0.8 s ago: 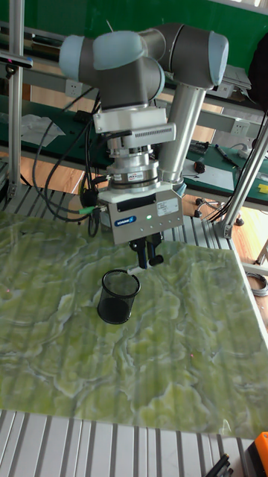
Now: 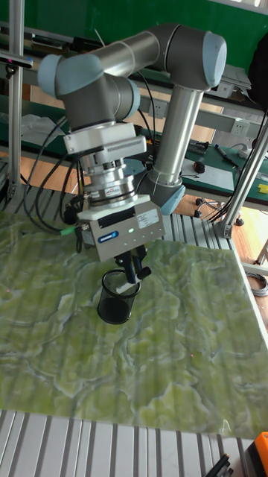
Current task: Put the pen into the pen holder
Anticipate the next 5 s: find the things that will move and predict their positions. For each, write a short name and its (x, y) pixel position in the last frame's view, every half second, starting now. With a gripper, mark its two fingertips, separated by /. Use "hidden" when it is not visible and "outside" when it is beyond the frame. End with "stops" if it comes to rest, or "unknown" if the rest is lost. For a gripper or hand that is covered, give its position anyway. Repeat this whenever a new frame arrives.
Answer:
white marker pen with black cap: (134, 281) (135, 279) (136, 277) (135, 279) (134, 284) (133, 285) (132, 286) (125, 294) (122, 296) (120, 296) hidden
robot gripper: (131, 283)/(140, 279) (133, 281)/(141, 278) (134, 280)/(143, 277) (134, 283)/(142, 279) (133, 287)/(141, 284) (132, 289)/(140, 285) (131, 290)/(139, 286) (127, 292)/(142, 284) (121, 290)/(142, 279) (114, 293)/(145, 282) (117, 334)/(159, 323)

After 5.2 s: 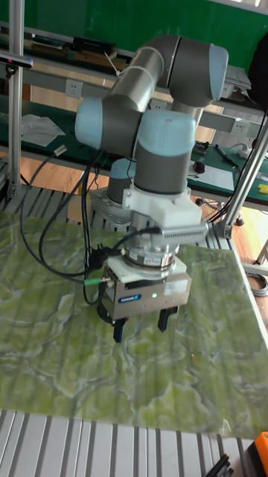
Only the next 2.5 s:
robot gripper: (117, 342)/(162, 331) (116, 319)/(150, 314) (114, 297)/(138, 298) (119, 291)/(137, 293) (127, 290)/(137, 291) (131, 289)/(138, 290)

